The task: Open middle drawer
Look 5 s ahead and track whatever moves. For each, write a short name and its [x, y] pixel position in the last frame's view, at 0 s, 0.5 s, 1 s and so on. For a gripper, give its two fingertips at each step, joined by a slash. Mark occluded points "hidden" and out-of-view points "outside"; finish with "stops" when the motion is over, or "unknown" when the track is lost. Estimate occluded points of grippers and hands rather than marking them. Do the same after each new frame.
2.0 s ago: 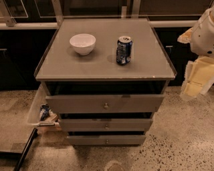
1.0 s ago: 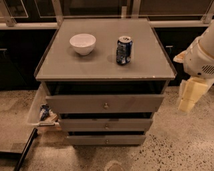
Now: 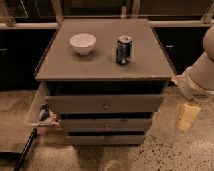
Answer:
robot gripper: [171, 80]/[182, 130] [166, 90]/[175, 138] [161, 100]/[168, 145] [156, 108]/[162, 151] [153, 111]/[159, 153] [149, 113]/[155, 155] [144, 116]/[152, 156] [139, 118]/[146, 157] [136, 118]/[144, 157] [134, 118]/[142, 156] [132, 117]/[139, 153]

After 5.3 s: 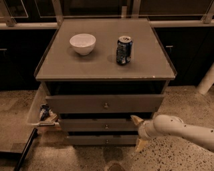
robot gripper: [131, 116]/[137, 151] [130, 115]/[136, 149] [130, 113]/[134, 146] [131, 112]/[133, 143] [130, 112]/[132, 143] [130, 113]/[131, 143] [128, 113]/[128, 139] [128, 117]/[127, 131] [127, 119]/[126, 129] [127, 120]/[126, 130] [127, 121]/[127, 131]

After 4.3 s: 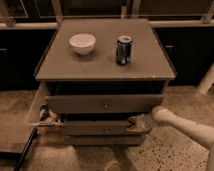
grey middle drawer: [105, 125] [105, 125] [105, 127] [105, 128] [105, 129] [105, 130] [105, 131] stops
robot gripper: [127, 119]/[126, 130] [127, 120]/[127, 131] [128, 123]/[127, 133] [128, 126]/[128, 136] [129, 128]/[129, 139] [129, 129]/[129, 141] [129, 131]/[129, 142] [129, 131]/[129, 142] [130, 132]/[129, 144] [130, 132]/[129, 144] [130, 133]/[130, 147]

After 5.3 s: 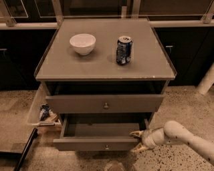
grey middle drawer: [105, 132] [105, 133] [105, 135] [105, 135] [105, 136] [105, 136] [105, 135] [105, 136] stops
robot gripper: [130, 134]/[131, 151] [131, 134]/[133, 154] [133, 140]/[133, 152] [133, 141]/[133, 153] [133, 141]/[133, 153] [133, 141]/[133, 153] [133, 140]/[133, 152] [133, 141]/[135, 158] [133, 143]/[134, 154] [133, 143]/[134, 155] [133, 144]/[135, 158]

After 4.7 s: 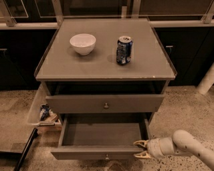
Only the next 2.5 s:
robot gripper: [133, 143]/[134, 155] [133, 144]/[135, 159] [133, 145]/[136, 162] [134, 141]/[139, 168] [136, 133]/[145, 170] [141, 127]/[151, 169]

